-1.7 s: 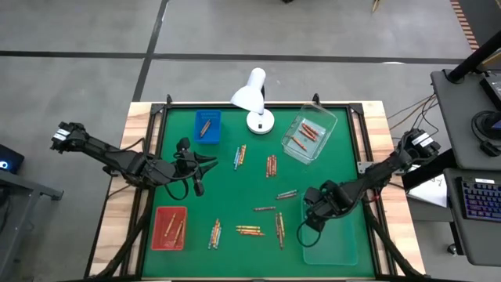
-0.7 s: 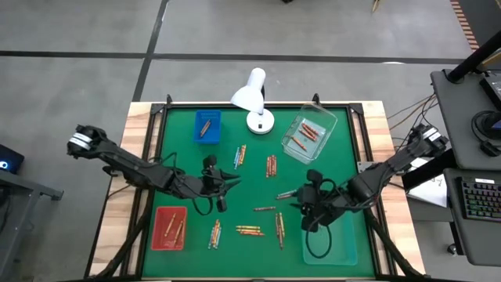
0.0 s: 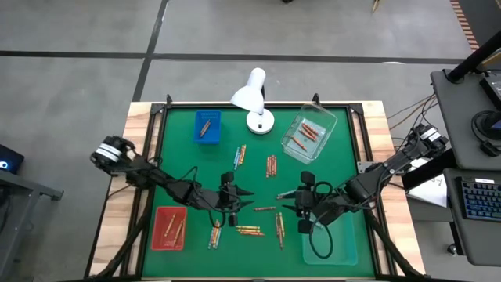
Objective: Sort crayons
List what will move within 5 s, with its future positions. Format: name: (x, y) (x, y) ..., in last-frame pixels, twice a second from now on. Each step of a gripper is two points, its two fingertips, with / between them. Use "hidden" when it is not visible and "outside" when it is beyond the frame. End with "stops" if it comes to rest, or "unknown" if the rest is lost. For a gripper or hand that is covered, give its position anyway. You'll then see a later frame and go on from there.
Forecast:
brown crayon: (265, 208) (265, 208) (265, 208) (265, 208) (265, 208) (262, 203) (238, 182) (208, 163) (203, 155) hidden hidden
robot's left gripper: (254, 194)/(254, 200) (263, 201)/(263, 209) (266, 203)/(266, 211) (264, 204)/(264, 211) (264, 205)/(264, 210) (263, 204)/(263, 205) (243, 185)/(243, 185) (205, 158)/(205, 158) (204, 160)/(204, 160) (198, 131)/(198, 131) (202, 125)/(202, 125)
robot's right gripper: (283, 205)/(283, 199) (280, 204)/(280, 198) (279, 203)/(280, 197) (279, 203)/(280, 197) (279, 203)/(280, 197) (279, 203)/(280, 197) (279, 203)/(280, 197) (279, 203)/(280, 197) (279, 201)/(280, 195) (274, 178)/(276, 173) (275, 157)/(278, 152)

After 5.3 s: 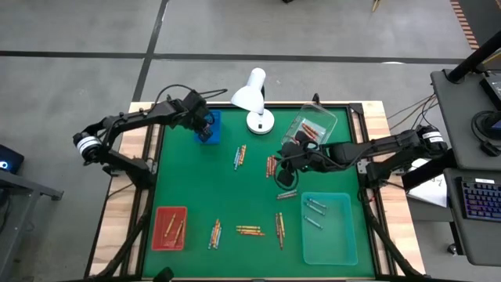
robot's left gripper: (203, 124)/(204, 126) (204, 120)/(207, 123) (216, 139)/(218, 143) (221, 162)/(222, 167) (223, 168)/(223, 173) (222, 160)/(223, 165) (221, 157)/(223, 162) (222, 160)/(223, 165) (231, 163)/(233, 167) (235, 159)/(237, 163) (234, 155)/(237, 161)
robot's right gripper: (274, 158)/(276, 153) (274, 161)/(275, 157) (265, 166)/(266, 163) (259, 177)/(260, 175) (282, 184)/(283, 182) (293, 183)/(294, 182) (288, 183)/(289, 181) (287, 186)/(287, 184) (290, 196)/(290, 194) (292, 191)/(292, 189) (289, 184)/(290, 181)

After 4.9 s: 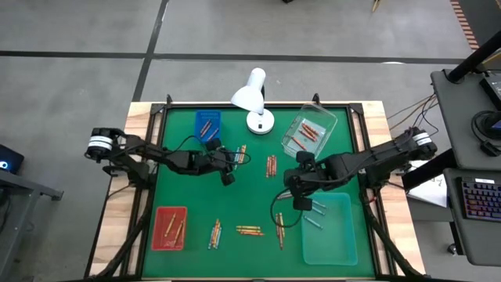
light blue crayon: (236, 156) (236, 156) (237, 156) (238, 156) (239, 157) (239, 156) (238, 154) (240, 161) (241, 168) (243, 176) (245, 177)
orange crayon: (240, 155) (240, 155) (242, 156) (246, 156) (249, 156) (253, 157) stops
yellow crayon: (243, 154) (243, 154) (245, 155) (249, 155) (252, 156) (255, 157) stops
robot's left gripper: (235, 156)/(237, 161) (233, 154)/(236, 159) (233, 155)/(236, 160) (233, 156)/(236, 161) (234, 158)/(235, 160) (234, 156)/(234, 156) (237, 155)/(237, 155) (230, 165)/(230, 165) (235, 175)/(235, 175) (243, 176)/(243, 176) (243, 177)/(243, 177)
robot's right gripper: (291, 183)/(291, 181) (288, 184)/(288, 182) (286, 184)/(287, 182) (286, 184)/(287, 182) (285, 184)/(285, 182) (282, 187)/(282, 185) (261, 193)/(261, 191) (250, 186)/(250, 184) (244, 180)/(245, 173) (243, 184)/(243, 174) (243, 179)/(243, 178)

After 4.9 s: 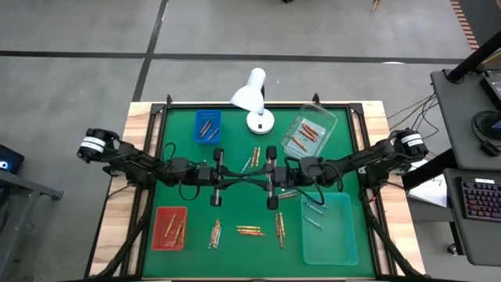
light blue crayon: (244, 177) (250, 179) (279, 186) hidden hidden hidden (318, 215) stops
robot's left gripper: (243, 177)/(243, 177) (243, 171)/(243, 180) (242, 165)/(242, 176) (242, 164)/(242, 175) (244, 162)/(244, 173) (251, 173)/(251, 183) (244, 176)/(245, 185) (239, 174)/(241, 183) (227, 186)/(229, 195) (219, 206)/(224, 213) (225, 220)/(230, 226)
robot's right gripper: (243, 179)/(243, 177) (247, 178)/(247, 178) (276, 188)/(276, 188) (319, 214)/(319, 214) (318, 217)/(319, 212) (288, 206)/(288, 199) (255, 200)/(255, 193) (254, 199)/(255, 193) (255, 198)/(255, 192) (264, 196)/(264, 190) (265, 201)/(265, 195)

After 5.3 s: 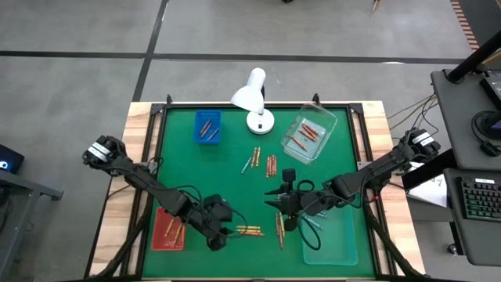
robot's left gripper: (231, 222)/(233, 231) (245, 217)/(243, 227) (249, 212)/(248, 221) (246, 212)/(246, 220) (249, 217)/(248, 225) (248, 219)/(247, 227) (247, 218)/(246, 227) (247, 219)/(246, 227) (246, 219)/(245, 228) (247, 220)/(246, 228) (246, 215)/(246, 223)

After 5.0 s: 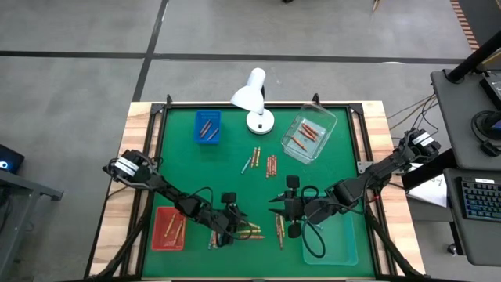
yellow crayon: (249, 224) (251, 219) (227, 213) (202, 207) (187, 204) hidden hidden hidden hidden hidden hidden
robot's left gripper: (246, 215)/(246, 223) (245, 216)/(245, 217) (243, 210)/(243, 210) (221, 195)/(221, 195) (166, 216)/(166, 216) (154, 223)/(154, 223) (158, 223)/(159, 224) (159, 223)/(160, 225) (157, 223)/(160, 228) (182, 212)/(186, 219) (216, 204)/(216, 209)
robot's right gripper: (269, 209)/(269, 203) (269, 209)/(269, 202) (269, 209)/(269, 202) (269, 209)/(269, 202) (269, 209)/(269, 203) (269, 209)/(269, 203) (269, 209)/(269, 203) (269, 209)/(269, 203) (269, 209)/(269, 203) (267, 206)/(268, 200) (268, 188)/(269, 182)

